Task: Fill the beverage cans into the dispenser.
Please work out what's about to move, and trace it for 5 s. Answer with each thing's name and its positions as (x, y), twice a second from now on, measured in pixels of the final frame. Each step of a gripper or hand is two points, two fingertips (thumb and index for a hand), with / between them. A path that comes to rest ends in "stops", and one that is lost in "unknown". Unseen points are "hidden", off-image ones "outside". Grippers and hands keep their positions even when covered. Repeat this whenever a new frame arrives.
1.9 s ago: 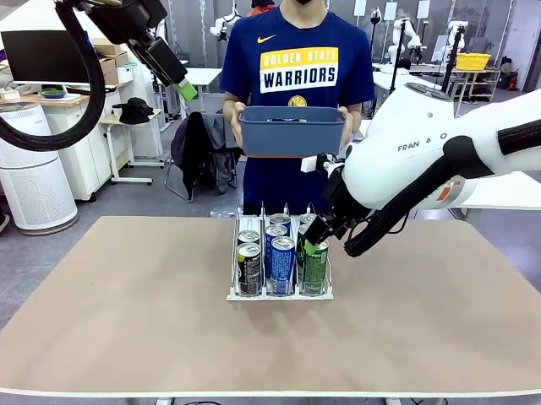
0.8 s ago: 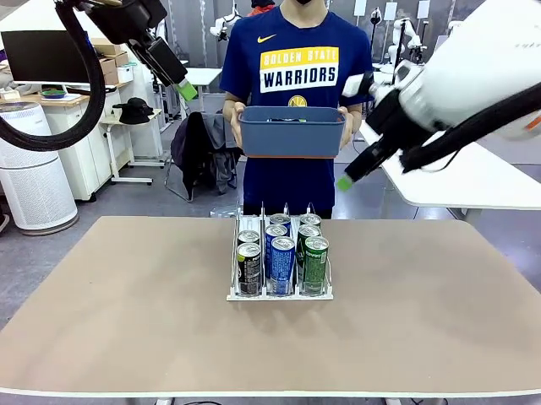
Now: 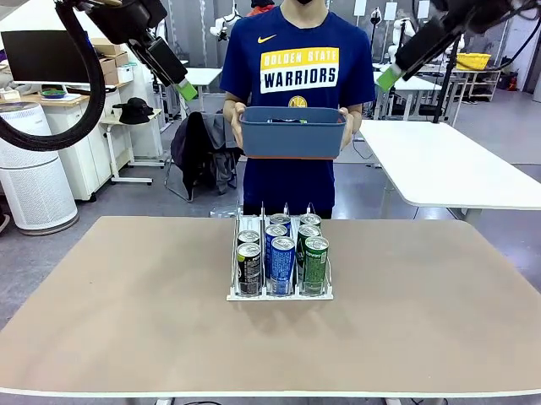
black beverage can: (287, 127) (287, 127) (287, 127) (287, 127) (287, 123) (283, 124) (268, 107) (217, 83) (203, 100) (202, 103) (205, 104)
blue-gray plastic bin: (292, 132) (292, 132) (292, 133) (292, 133) (295, 130) (292, 134) (294, 133) (288, 130) (272, 134) (271, 135) (278, 132)
hand on the left: (243, 109)/(240, 140) (243, 109)/(240, 140) (242, 109)/(240, 141) (242, 109)/(240, 141) (247, 103)/(243, 140) (279, 109)/(275, 119) (278, 99)/(276, 113) (230, 74)/(208, 89) (215, 90)/(193, 109) (216, 95)/(192, 111) (220, 96)/(195, 112)
hand on the right: (341, 110)/(344, 143) (340, 110)/(344, 143) (335, 111)/(344, 142) (335, 113)/(345, 143) (336, 112)/(347, 142) (333, 114)/(345, 143) (336, 113)/(347, 142) (331, 112)/(340, 141) (314, 117)/(323, 146) (311, 117)/(321, 146) (319, 114)/(329, 143)
robot's right gripper: (402, 75)/(382, 82) (418, 49)/(395, 52) stops

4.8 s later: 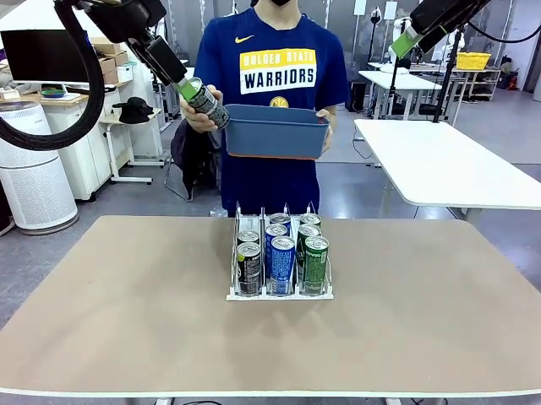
black beverage can: (205, 103) (205, 105) (205, 108) (202, 110) (196, 113) (194, 115) stops
blue-gray plastic bin: (276, 132) (280, 132) (285, 132) stops
hand on the left: (220, 95)/(195, 111) (220, 98)/(193, 113) (220, 100)/(192, 115) (217, 101)/(187, 116) (210, 101)/(182, 116) (208, 102)/(178, 117) (207, 103)/(177, 119) (206, 105)/(176, 120) (207, 104)/(176, 118) (207, 103)/(176, 117) (203, 101)/(171, 119)
hand on the right: (317, 114)/(326, 143) (323, 114)/(332, 143) (328, 115)/(338, 143) stops
robot's left gripper: (191, 97)/(172, 82) (190, 96)/(171, 82) (183, 96)/(164, 80) (184, 96)/(167, 80) (192, 104)/(176, 88) (196, 109)/(180, 94) (195, 113)/(182, 102) (195, 112)/(188, 106) stops

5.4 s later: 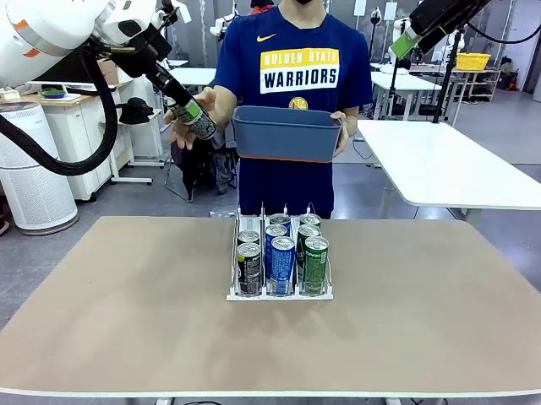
black beverage can: (193, 117) (193, 117) (193, 117) (191, 120) (190, 124) (196, 142) (212, 177) (227, 197) (221, 200) (223, 231) (223, 258)
blue-gray plastic bin: (287, 133) (280, 132) (273, 132) (283, 132) (290, 132) (292, 132) stops
hand on the left: (198, 98)/(166, 121) (208, 108)/(194, 132) (217, 117)/(222, 143) (227, 115)/(232, 145) (236, 114)/(240, 145) (239, 113)/(243, 144) stops
hand on the right: (330, 116)/(340, 145) (325, 114)/(333, 145) (319, 112)/(325, 144) (329, 113)/(335, 144) (336, 113)/(342, 144) stops
robot's left gripper: (197, 112)/(187, 103) (197, 112)/(187, 103) (197, 112)/(187, 103) (194, 115)/(184, 106) (195, 117)/(185, 107) (204, 137)/(193, 130) (222, 178)/(210, 168) (236, 196)/(224, 184) (232, 198)/(220, 186) (235, 230)/(222, 214) (234, 268)/(219, 250)

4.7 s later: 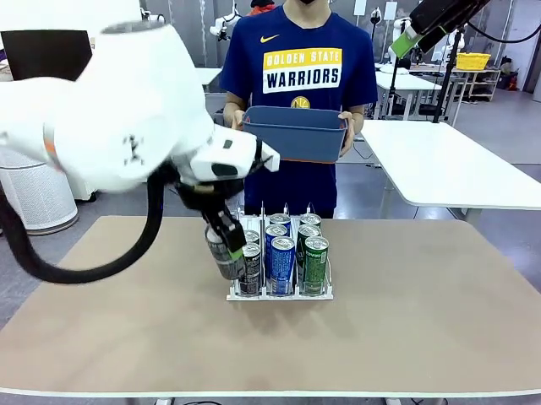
black beverage can: (226, 250) (221, 264) (228, 267) (234, 270) (239, 271) (236, 266) (243, 263) (250, 262) (239, 256) (233, 255) (243, 264)
black beverage can: (249, 269) (249, 269) (249, 269) (249, 269) (250, 268) (252, 264) (253, 259) (251, 256) stops
black beverage can: (249, 255) (249, 255) (249, 255) (249, 255) (249, 254) (250, 251) (251, 247) hidden hidden (250, 243) (254, 245)
robot's left gripper: (237, 256)/(223, 238) (232, 268)/(217, 250) (234, 271)/(219, 253) (246, 273)/(231, 257) (249, 277)/(234, 261) (247, 272)/(231, 256) (254, 265)/(239, 249) (266, 259)/(250, 245) (255, 250)/(238, 237) (247, 252)/(231, 239) (256, 259)/(239, 249)

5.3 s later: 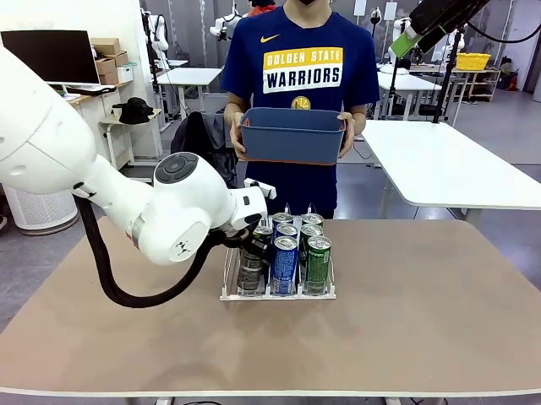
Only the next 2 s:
black beverage can: (253, 255) (236, 260) (231, 270) stops
blue-gray plastic bin: (292, 136) (292, 137) (291, 140) (304, 145) (344, 147)
hand on the left: (239, 119)/(243, 150) (240, 120)/(244, 151) (239, 122)/(243, 155) (253, 126)/(256, 157) (295, 119)/(294, 154)
hand on the right: (338, 116)/(343, 148) (338, 118)/(344, 149) (337, 122)/(343, 152) (347, 130)/(355, 157) (384, 136)/(392, 162)
robot's left gripper: (268, 261)/(251, 252) (274, 260)/(257, 252) (275, 261)/(254, 251) (266, 241)/(238, 229) (260, 227)/(229, 212)

